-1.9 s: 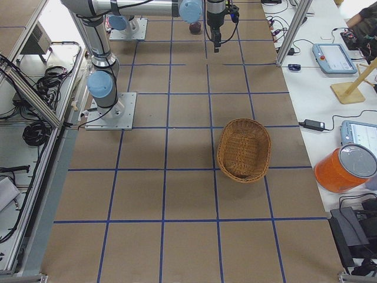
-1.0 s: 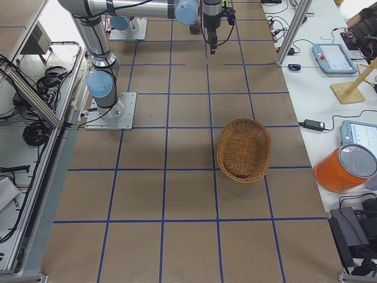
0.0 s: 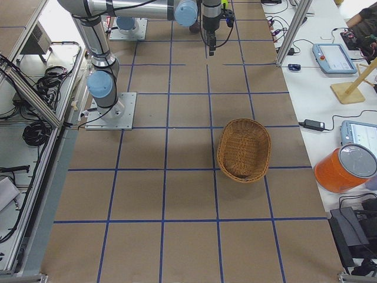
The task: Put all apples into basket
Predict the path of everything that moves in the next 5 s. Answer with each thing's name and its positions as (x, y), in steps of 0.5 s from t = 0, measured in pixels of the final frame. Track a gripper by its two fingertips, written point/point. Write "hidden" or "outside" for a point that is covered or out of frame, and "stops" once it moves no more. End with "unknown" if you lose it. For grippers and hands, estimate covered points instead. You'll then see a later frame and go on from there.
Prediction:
dark purple-red apple: (195, 28) (196, 27) (197, 27) (204, 38) (205, 45) (205, 52) (205, 58) stops
robot's left gripper: (197, 14)/(196, 21) (194, 24)/(192, 30) (197, 25)/(196, 31) (206, 33)/(206, 38) (204, 53)/(205, 58) (203, 56)/(206, 61) (212, 34)/(216, 39) (212, 7)/(214, 13) outside/(204, 5) (200, 2)/(197, 8) (197, 4)/(194, 10)
robot's right gripper: (209, 44)/(211, 55) (209, 44)/(211, 56) (209, 44)/(211, 56) (209, 44)/(211, 56) (209, 44)/(211, 56) (210, 45)/(212, 57) (212, 44)/(213, 56) (209, 42)/(212, 53) (206, 42)/(209, 52) (207, 52)/(210, 62) (206, 57)/(207, 67)

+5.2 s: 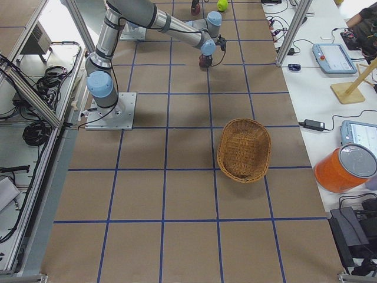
dark purple-red apple: (205, 60) (221, 93) (236, 125) (244, 145) (243, 152) stops
red-yellow apple: (196, 9) (200, 13) (205, 17) (206, 29) (204, 49) (204, 58) (205, 58) (206, 59) (206, 59) (206, 60) (215, 64)
robot's left gripper: (196, 6)/(193, 12) (197, 5)/(195, 10) (205, 9)/(204, 14) (205, 31)/(208, 36) (202, 53)/(206, 57) (206, 51)/(212, 56) (216, 28)/(222, 33) (219, 1)/(220, 7) outside/(220, 0) outside/(218, 1) (224, 0)/(216, 4)
robot's right gripper: (206, 59)/(207, 66) (229, 64)/(231, 73) (246, 115)/(250, 126) (240, 148)/(244, 162) (242, 147)/(248, 163) (244, 125)/(252, 140) (239, 87)/(247, 100) (229, 57)/(231, 68) (212, 45)/(213, 54) (207, 54)/(207, 63) (204, 56)/(206, 63)

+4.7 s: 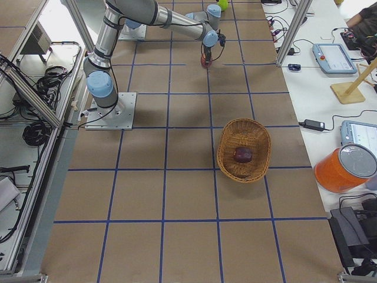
red-yellow apple: (206, 60) (220, 66) (234, 71) (241, 109) (242, 130) (240, 139) (241, 137) (242, 136) stops
green apple: (222, 5) (222, 5) (222, 5) (222, 5) (221, 6) (219, 6) hidden hidden hidden (203, 58) (203, 59)
robot's left gripper: outside/(217, 2) (224, 2)/(216, 5) (225, 3)/(217, 6) (226, 1)/(219, 5) (224, 2)/(219, 6) (218, 5)/(217, 9) (210, 24)/(212, 28) (204, 47)/(207, 52) (204, 47)/(208, 54) (203, 26)/(206, 33) outside/(196, 6)
robot's right gripper: (205, 56)/(206, 64) (207, 53)/(208, 61) (230, 62)/(232, 70) (238, 107)/(243, 117) (238, 130)/(243, 141) (238, 127)/(244, 142) (244, 109)/(252, 123) (243, 91)/(250, 104) (238, 84)/(244, 97) (226, 64)/(230, 76) (210, 48)/(214, 59)

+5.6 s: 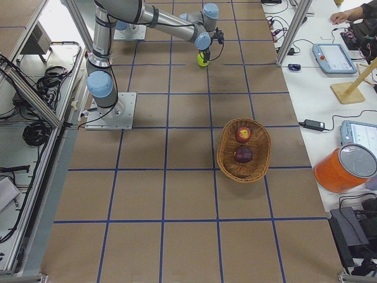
green apple: (203, 60) (206, 58) (209, 57) (214, 65) (226, 104) (237, 143) (238, 163) (238, 168) stops
robot's right gripper: (202, 51)/(205, 62) (202, 54)/(204, 64) (206, 57)/(207, 65) (220, 53)/(221, 62) (239, 86)/(241, 97) (242, 139)/(248, 151) (239, 158)/(245, 170) (239, 146)/(247, 161) (233, 80)/(237, 93) (206, 45)/(208, 57) (206, 37)/(209, 49)

